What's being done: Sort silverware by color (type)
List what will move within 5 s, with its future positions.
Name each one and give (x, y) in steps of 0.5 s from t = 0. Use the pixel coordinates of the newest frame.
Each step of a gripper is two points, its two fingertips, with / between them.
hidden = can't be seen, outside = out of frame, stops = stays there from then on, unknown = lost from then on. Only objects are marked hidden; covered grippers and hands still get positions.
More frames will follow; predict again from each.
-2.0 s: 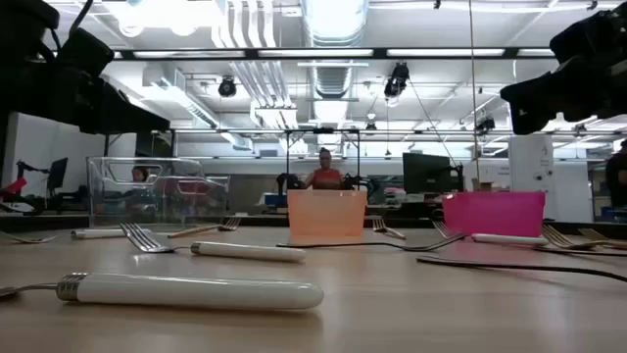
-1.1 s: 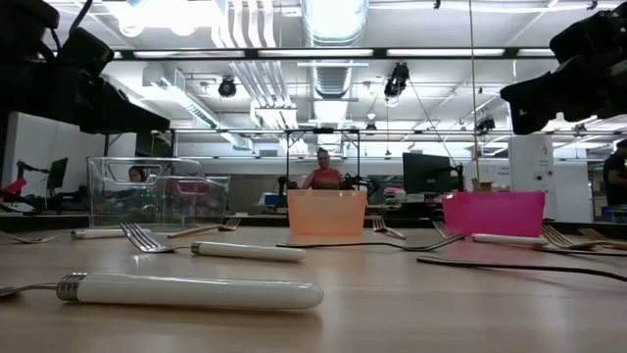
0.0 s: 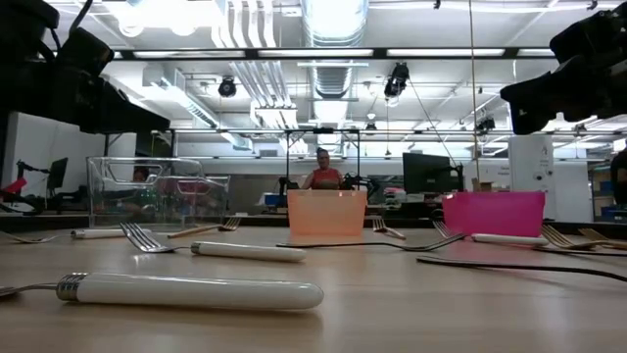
robot's left gripper: (167, 125)/(166, 124) (167, 125)/(166, 125) (167, 125)/(166, 125) (167, 125)/(166, 124) (167, 125)/(166, 125) (159, 5)/(157, 1) (165, 10)/(162, 7) (174, 27)/(172, 26) (173, 22)/(172, 22) (175, 11)/(176, 11) (178, 16)/(179, 17)
robot's right gripper: (505, 115)/(503, 116) (505, 115)/(503, 116) (505, 115)/(503, 116) (505, 115)/(503, 116) (504, 114)/(503, 114) (470, 80)/(470, 81) (444, 108)/(444, 109) (439, 148)/(439, 149) (444, 160)/(445, 161) (441, 164)/(441, 165) (428, 178)/(429, 179)

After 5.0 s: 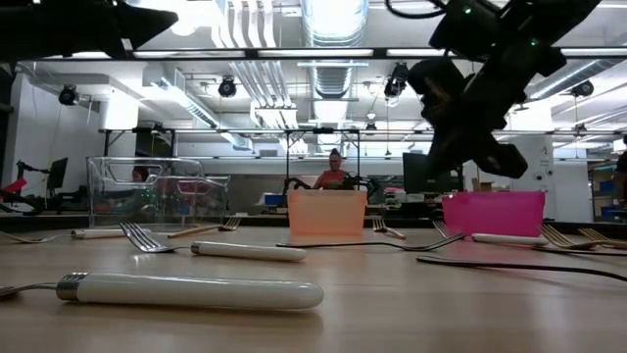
white-handled fork: (496, 238) (496, 238) (496, 238) (496, 238) (496, 238) (496, 238) (490, 236) (483, 234) (439, 210) (386, 181) (333, 152)
robot's right gripper: (428, 178)/(429, 179) (475, 213)/(476, 213) (466, 224)/(472, 224) (450, 221)/(473, 219) (455, 224)/(476, 221) (474, 244)/(494, 238) (469, 245)/(481, 243) (464, 241)/(467, 241) (419, 186)/(422, 187) (353, 127)/(356, 129) (323, 143)/(325, 144)

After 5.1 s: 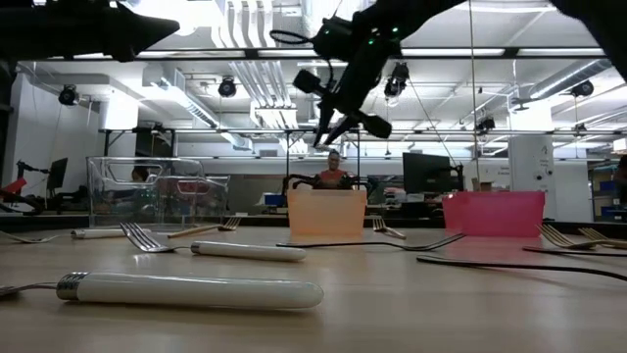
white-handled fork: (322, 146) (324, 166) (324, 174) (323, 178) (328, 180) (334, 184) (337, 194) (337, 208) (337, 214) (338, 222) (338, 225)
robot's left gripper: (178, 25)/(179, 26) (178, 24)/(179, 25) (176, 21)/(178, 21) (173, 14)/(175, 14) stops
robot's right gripper: (315, 146)/(318, 147) (314, 169)/(317, 170) (326, 175)/(329, 176) (312, 177)/(314, 178) (324, 190)/(326, 190) (328, 195)/(331, 196) (331, 206)/(334, 206) (333, 217)/(336, 218) (329, 218)/(332, 218) (333, 223)/(336, 223) (331, 222)/(334, 223)

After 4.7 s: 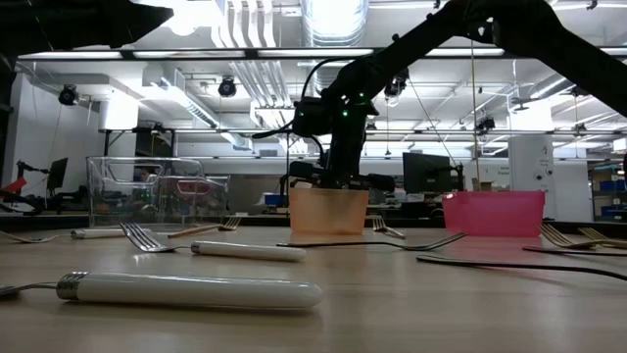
robot's left gripper: (173, 13)/(174, 13) (173, 13)/(174, 13) (173, 13)/(174, 13) (172, 12)/(174, 12) outside outside outside (269, 6)/outside (264, 77)/(267, 74) (300, 112)/(302, 111) (335, 164)/(338, 163)
robot's right gripper: (332, 222)/(335, 223) (331, 222)/(334, 223) (326, 221)/(338, 223) (313, 201)/(327, 204) (314, 147)/(324, 148) (347, 81)/(352, 84) (387, 86)/(386, 91) (414, 43)/(410, 46) (422, 48)/(419, 49) (429, 70)/(426, 70) (441, 55)/(436, 56)

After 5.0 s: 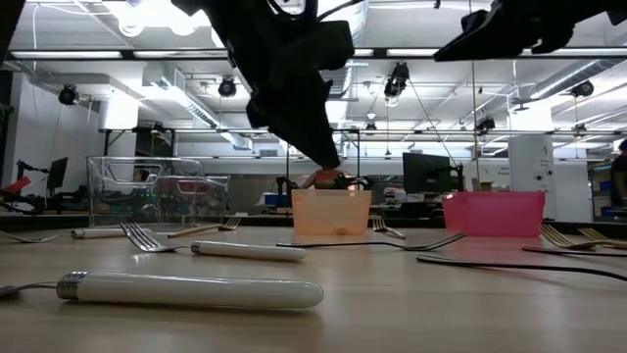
black fork: (376, 244) (376, 244) (376, 244) (376, 244) (376, 244) (376, 244) (376, 245) (375, 245) (364, 222) (329, 154) (279, 113)
robot's left gripper: (335, 164)/(338, 163) (361, 192)/(365, 191) (372, 187)/(380, 184) (381, 202)/(401, 200) (375, 213)/(393, 214) (368, 258)/(385, 265) (371, 263)/(377, 266) (373, 262)/(373, 262) (367, 227)/(367, 227) (355, 146)/(355, 146) (280, 108)/(280, 108)
robot's right gripper: (441, 55)/(436, 56) (464, 21)/(456, 25) (466, 22)/(457, 25) (466, 25)/(458, 28) stops

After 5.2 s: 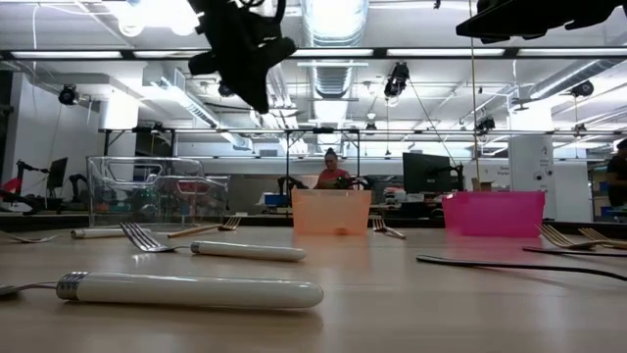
black fork: (258, 110) (231, 121) (204, 133) (187, 141) (174, 151) (165, 158) (163, 161) (163, 165) (161, 171) (160, 180) (163, 193)
robot's left gripper: (262, 112)/(262, 112) (239, 125)/(239, 125) (206, 137)/(206, 137) (189, 144)/(189, 144) (180, 148)/(180, 148) (168, 159)/(168, 159) (170, 158)/(170, 158) (171, 162)/(171, 162) (170, 167)/(170, 167) (170, 172)/(170, 172) (172, 185)/(172, 185)

